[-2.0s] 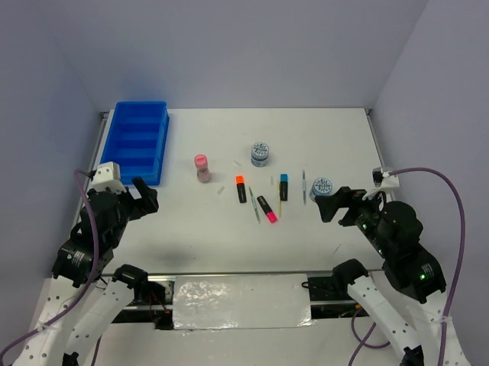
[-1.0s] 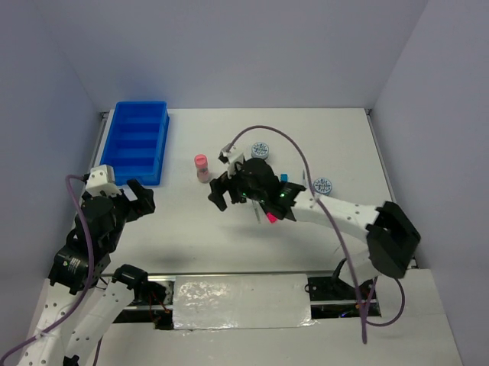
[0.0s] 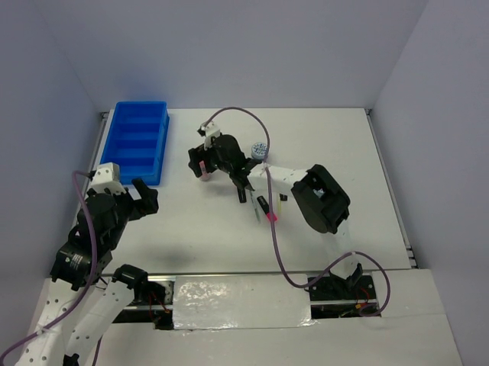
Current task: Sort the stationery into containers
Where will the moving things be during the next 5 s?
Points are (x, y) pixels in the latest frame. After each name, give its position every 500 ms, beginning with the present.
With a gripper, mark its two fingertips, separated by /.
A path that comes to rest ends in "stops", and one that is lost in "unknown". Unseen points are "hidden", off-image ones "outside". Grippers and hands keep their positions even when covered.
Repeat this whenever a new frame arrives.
clear bottle with pink cap: (203, 168) (203, 171) (211, 180) (235, 188) (242, 196) (245, 198) (242, 184) (176, 153) (155, 108) (144, 97) (137, 103)
robot's left gripper: (127, 195)/(156, 189) (128, 195)/(156, 190) (142, 191)/(169, 191) (202, 177)/(216, 191) (230, 190)/(238, 212) (250, 203)/(256, 217) (240, 191)/(250, 204) (179, 152)/(194, 148) (158, 105)/(164, 93) (147, 101)/(151, 89) (141, 105)/(143, 93)
robot's right gripper: (189, 165)/(207, 154) (191, 165)/(200, 159) (196, 169)/(205, 163) (236, 181)/(241, 173) (239, 189)/(243, 183) (236, 192)/(239, 185) (247, 181)/(257, 171) (287, 164)/(302, 161) (273, 184)/(287, 182) (269, 187)/(282, 183) (268, 188)/(281, 184)

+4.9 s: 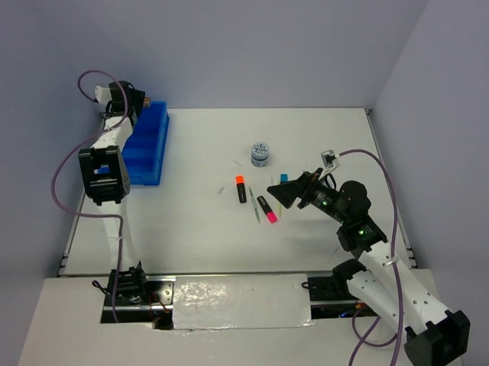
clear bottle with pink cap: (135, 101) (141, 107) (143, 107) (145, 113) stops
thin green pen: (254, 204) (254, 204) (254, 204) (254, 204) (254, 204) (254, 204) (254, 204) (254, 204) (255, 204) (259, 201) (279, 193)
robot's left gripper: (139, 104)/(142, 92) (144, 110)/(147, 98) (145, 113)/(147, 98) (144, 114)/(148, 96) (130, 84)/(145, 63) (126, 163)/(152, 152) (119, 197)/(147, 188) (120, 195)/(148, 187) (120, 195)/(148, 187) (148, 190)/(173, 184) (205, 177)/(226, 179)
robot's right gripper: (268, 187)/(281, 183) (268, 188)/(280, 184) (267, 188)/(280, 184) (267, 187)/(280, 184) (266, 184)/(282, 183) (250, 188)/(262, 186) (253, 201)/(263, 199) (251, 203)/(259, 201) (252, 204)/(255, 203) (256, 201)/(256, 201) (280, 193)/(280, 193)

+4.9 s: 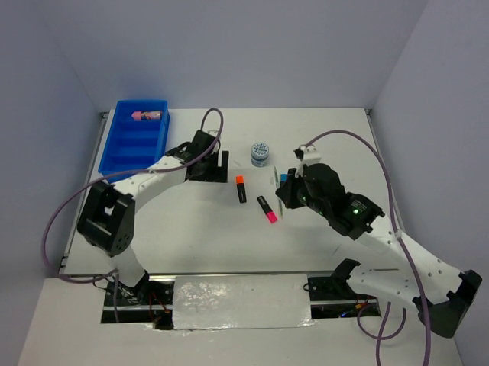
thin green pen: (278, 192) (285, 201) (283, 202) (280, 204) (267, 212) (247, 220) (238, 217) (237, 213) stops
small clear pen cap: (221, 190) (221, 190) (221, 190) (220, 192) (222, 185) (228, 176) (229, 177) stops
robot's left gripper: (204, 179)/(225, 180) (212, 181)/(225, 184) (215, 189)/(225, 192) (221, 190)/(221, 190) (221, 182)/(221, 182) (227, 178)/(227, 178) (228, 175)/(228, 175) (231, 179)/(231, 179) stops
robot's right gripper: (279, 191)/(279, 191) (284, 199)/(284, 199) (281, 203)/(281, 203) (281, 202)/(281, 202) (268, 209)/(268, 209) (244, 223)/(244, 223) (238, 217)/(238, 217) (237, 211)/(237, 211) stops

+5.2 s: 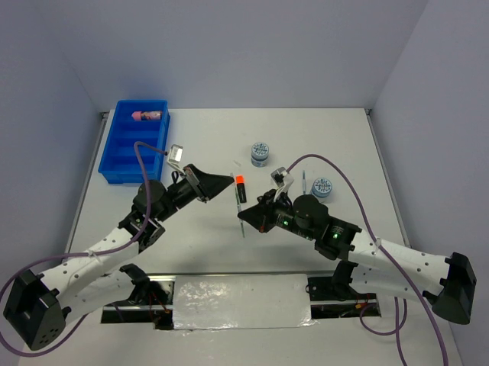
thin green pen: (240, 213) (240, 212) (239, 211) (238, 213) (238, 211) (238, 209) (238, 207) (238, 206) (237, 202) stops
robot's left gripper: (232, 178)/(232, 178) (233, 179)/(233, 179) (233, 180)/(233, 180) (231, 174)/(231, 174) (231, 175)/(231, 175) (231, 175)/(231, 175) (232, 176)/(232, 176) (232, 179)/(232, 179) (232, 182)/(235, 183) (235, 187)/(237, 188) (238, 190)/(239, 192)
robot's right gripper: (240, 213)/(240, 213) (240, 212)/(240, 212) (239, 210)/(239, 210) (237, 214)/(237, 214) (238, 211)/(238, 211) (238, 209)/(238, 209) (238, 208)/(238, 208) (238, 207)/(238, 207) (237, 203)/(237, 203) (235, 199)/(235, 199) (223, 205)/(229, 200)

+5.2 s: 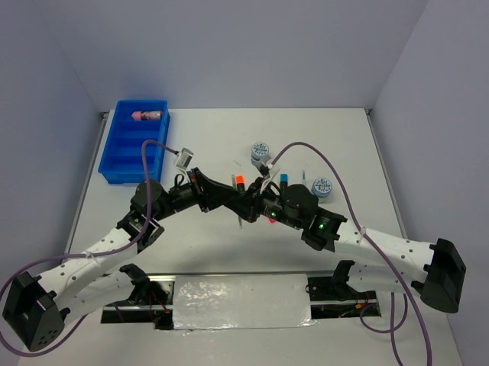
thin green pen: (238, 203) (237, 204) (236, 204) (236, 206) (238, 207) (239, 208) (240, 206) (237, 196) stops
small clear pen cap: (234, 181) (233, 181) (232, 182) (231, 184) (232, 185) (233, 185) (233, 184) (229, 173) stops
robot's left gripper: (237, 190)/(238, 191) (233, 175)/(239, 184) (233, 172)/(238, 179) (237, 174)/(239, 176) (237, 175)/(239, 178) (238, 176)/(239, 177) (239, 176)/(240, 176) (240, 177)/(240, 177) (237, 176)/(238, 178) (223, 163)/(232, 172) (231, 170)/(238, 178)
robot's right gripper: (224, 202)/(226, 201) (222, 204)/(224, 203) (222, 205)/(224, 204) (223, 207)/(225, 206) (225, 208)/(226, 207) (226, 209)/(228, 207) (228, 207)/(230, 206) (223, 194)/(225, 193) (222, 189)/(224, 188) (223, 193)/(224, 191) (222, 194)/(223, 193)

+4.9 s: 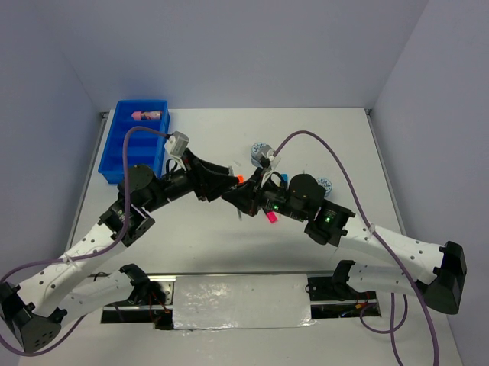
thin green pen: (236, 195) (235, 197) (235, 198) (233, 195) (231, 192) (230, 192) (228, 191) (223, 191) (208, 181) (155, 140) (138, 120)
small clear pen cap: (231, 172) (229, 174) hidden hidden (225, 172) (222, 171) (221, 170) hidden hidden hidden hidden
robot's left gripper: (231, 170)/(239, 178) (231, 168)/(238, 176) (230, 167)/(237, 174) (233, 170)/(234, 171) (231, 166)/(233, 167) (228, 165)/(229, 166) (223, 162)/(226, 164) (232, 171)/(234, 172) (214, 164)/(216, 164) (137, 130)/(138, 128) (120, 106)/(121, 104)
robot's right gripper: (222, 194)/(223, 192) (220, 196)/(222, 195) (220, 198)/(221, 196) (220, 199)/(221, 198) (219, 191)/(220, 189) (217, 189)/(219, 187) (211, 191)/(213, 190) (211, 194)/(212, 192) (210, 200)/(228, 183) (251, 199)/(272, 188) (252, 209)/(271, 197)

